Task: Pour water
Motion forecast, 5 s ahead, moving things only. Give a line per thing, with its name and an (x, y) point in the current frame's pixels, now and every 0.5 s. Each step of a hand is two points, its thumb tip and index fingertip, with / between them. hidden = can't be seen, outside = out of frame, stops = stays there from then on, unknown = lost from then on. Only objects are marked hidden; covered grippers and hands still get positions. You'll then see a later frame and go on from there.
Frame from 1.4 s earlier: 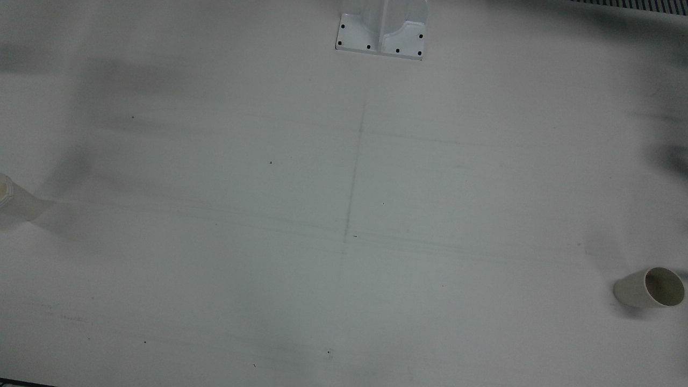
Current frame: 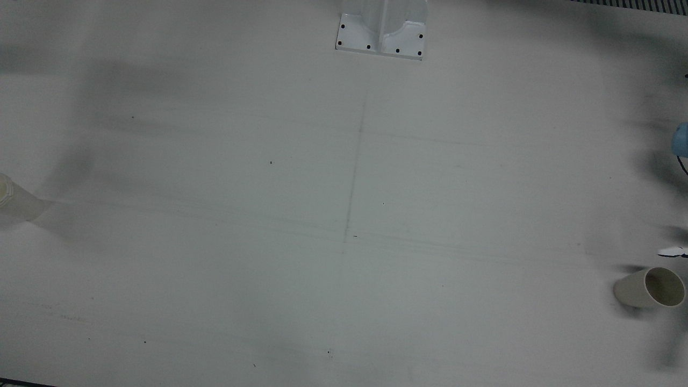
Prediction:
beige plastic cup: (649, 288) (649, 288) (649, 288) (644, 283) (639, 278) (636, 277) (633, 276) (634, 275) (637, 275) (641, 275) (647, 274)
right robot hand: (658, 253)/(687, 348) (647, 252)/(678, 349) (635, 252)/(668, 350) (629, 253)/(654, 325) (622, 255)/(640, 299) (621, 252)/(640, 298) (621, 249)/(641, 298) (622, 247)/(643, 298) (625, 246)/(646, 299) (629, 245)/(651, 299) (636, 244)/(659, 299)

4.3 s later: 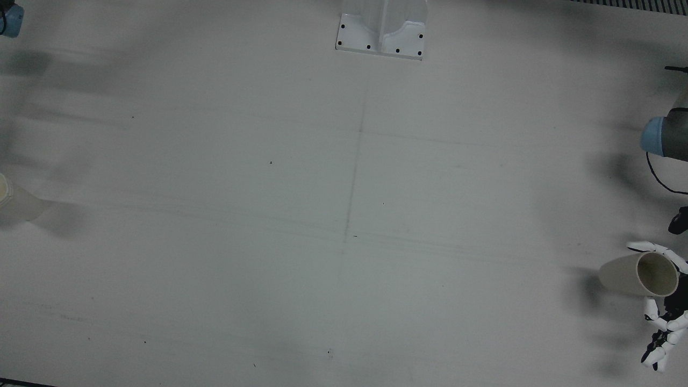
beige plastic cup: (639, 275) (645, 275) (651, 274) (655, 274) (659, 273) (655, 273) (637, 272) (581, 265) (525, 259) (479, 250) (453, 236)
white paper cup: (14, 199) (12, 198) (10, 197) (9, 191) (8, 186) hidden hidden hidden hidden hidden (169, 158)
left robot hand: outside outside (17, 171)/(0, 209) (25, 177)/(2, 208) (33, 183)/(3, 207) outside outside outside outside outside (195, 146)/(168, 160)
right robot hand: (627, 245)/(648, 299) (633, 244)/(656, 299) (640, 244)/(663, 299) (644, 244)/(669, 298) (649, 243)/(674, 298) (645, 243)/(669, 298) (627, 242)/(649, 297) (572, 235)/(588, 291) (517, 229)/(527, 284) (472, 220)/(477, 274) (446, 207)/(448, 259)

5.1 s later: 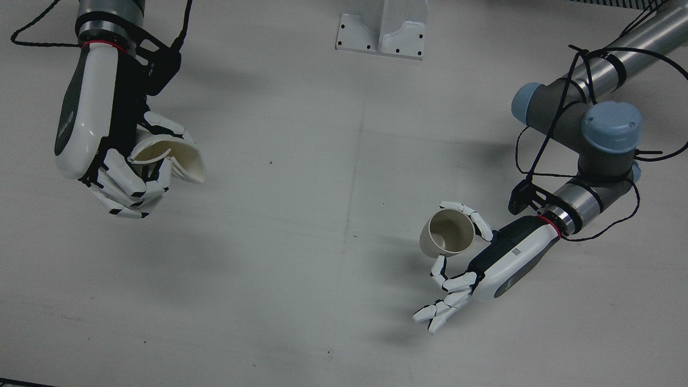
beige plastic cup: (447, 233) (408, 209) (370, 184) (389, 197) (419, 213) (493, 237) (557, 257) (582, 262) (590, 262) (595, 262) (595, 265)
white paper cup: (169, 158) (233, 171) (298, 185) (213, 144) (146, 112) hidden hidden hidden hidden hidden hidden
left robot hand: (195, 146)/(168, 160) (249, 159)/(235, 173) (304, 171)/(303, 185) (233, 132)/(214, 145) (177, 101)/(144, 114) outside outside outside outside outside outside
right robot hand: (441, 204)/(442, 256) (405, 181)/(400, 230) (369, 158)/(358, 204) (386, 170)/(379, 218) (414, 185)/(412, 235) (484, 209)/(491, 260) (545, 229)/(559, 281) (570, 236)/(588, 285) (577, 237)/(594, 284) (593, 238)/(607, 291) (627, 241)/(633, 313)

